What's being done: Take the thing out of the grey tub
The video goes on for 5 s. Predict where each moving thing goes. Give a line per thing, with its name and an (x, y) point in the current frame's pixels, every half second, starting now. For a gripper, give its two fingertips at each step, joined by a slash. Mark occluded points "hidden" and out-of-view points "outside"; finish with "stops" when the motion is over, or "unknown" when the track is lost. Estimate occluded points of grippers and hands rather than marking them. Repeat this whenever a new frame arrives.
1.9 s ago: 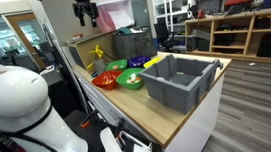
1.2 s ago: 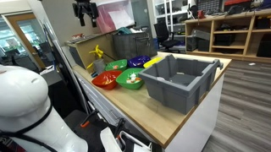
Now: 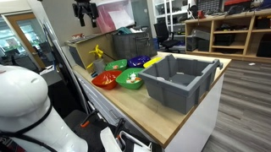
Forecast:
gripper: (95, 28)/(84, 26) (107, 41)/(98, 40) (128, 41)/(120, 41) (140, 29)/(133, 30) (157, 22)/(149, 24) (169, 22)/(160, 24) (171, 26)/(162, 28) (169, 28)/(160, 30) (181, 30)/(172, 31) (191, 47)/(181, 46) (184, 68)/(175, 65)

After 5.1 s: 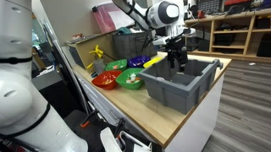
small brownish toy: (171, 82) (171, 82) (171, 81) (171, 81) (170, 80) (170, 80) hidden hidden (176, 66) (175, 51) (165, 44)
gripper: (182, 71)/(173, 68) (183, 82)/(174, 78) (180, 89)/(172, 84) (175, 78)/(167, 73) (175, 77)/(166, 72) (178, 85)/(169, 79) (179, 90)/(172, 84) (178, 87)/(176, 85) (179, 75)/(179, 75) (179, 59)/(179, 59) (169, 50)/(169, 50)

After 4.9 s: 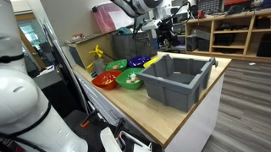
small brownish toy: (167, 44) (152, 44) (148, 48) (152, 50) (154, 49) hidden hidden hidden hidden hidden hidden
gripper: (171, 51)/(171, 51) (156, 50)/(156, 50) (152, 53)/(152, 53) (156, 54)/(156, 54) (160, 52)/(156, 51) (161, 48)/(153, 47) (157, 44)/(150, 43) (151, 33)/(143, 34) (144, 27)/(134, 29) (140, 24)/(129, 26) (138, 8)/(123, 13)

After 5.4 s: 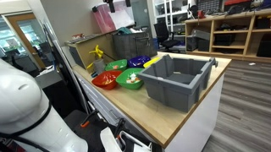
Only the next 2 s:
gripper: (129, 7)/(114, 12) (119, 19)/(104, 23) (111, 24)/(97, 27) (111, 25)/(97, 28) unknown

